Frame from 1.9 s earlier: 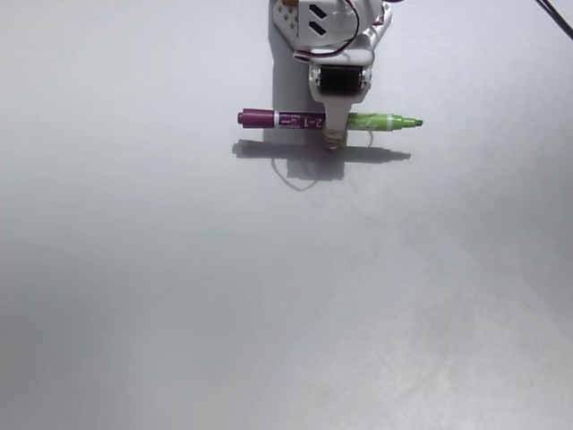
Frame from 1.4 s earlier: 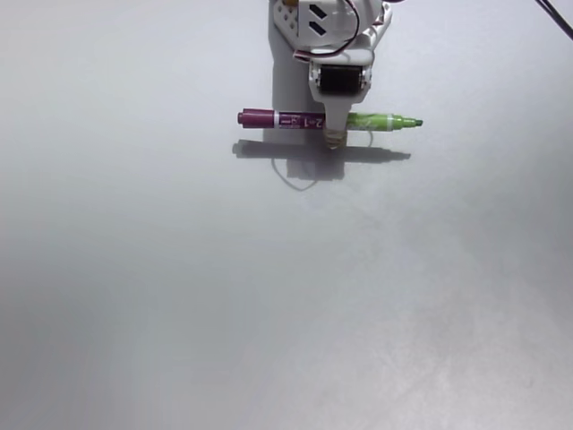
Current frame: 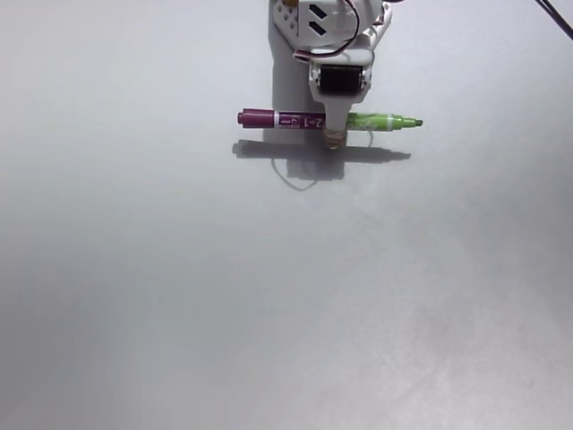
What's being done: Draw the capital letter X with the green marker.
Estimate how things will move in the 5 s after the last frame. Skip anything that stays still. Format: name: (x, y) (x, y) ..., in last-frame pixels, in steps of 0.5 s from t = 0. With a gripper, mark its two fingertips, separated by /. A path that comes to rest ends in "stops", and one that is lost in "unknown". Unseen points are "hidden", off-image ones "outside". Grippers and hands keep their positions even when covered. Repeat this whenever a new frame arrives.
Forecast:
purple and green marker: (329, 120) (329, 120) (326, 120) (332, 94) (257, 107) (176, 166) (138, 218) (151, 244) (155, 254) (187, 245) (201, 245)
white robot gripper: (333, 146)/(334, 149) (333, 146)/(334, 149) (329, 146)/(330, 149) (341, 128)/(344, 122) (262, 153)/(272, 148) (163, 211)/(178, 212) (105, 252)/(122, 255) (127, 279)/(143, 281) (132, 289)/(148, 291) (166, 280)/(182, 282) (180, 283)/(196, 283)

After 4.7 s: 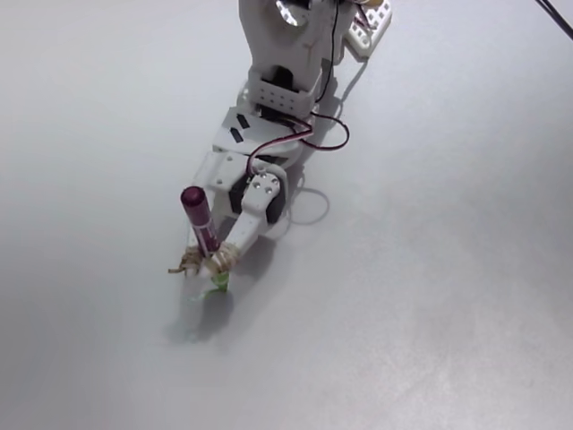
purple and green marker: (209, 239) (196, 248) (195, 250) (195, 253) (177, 236) (179, 228) (255, 201) (319, 167) (323, 159) (319, 145) (318, 134)
white robot gripper: (189, 274)/(204, 276) (174, 288)/(190, 288) (174, 288)/(189, 289) (174, 288)/(189, 289) (155, 270)/(171, 272) (163, 264)/(177, 265) (254, 234)/(261, 233) (324, 197)/(327, 195) (327, 188)/(328, 186) (323, 172)/(324, 173) (321, 159)/(322, 161)

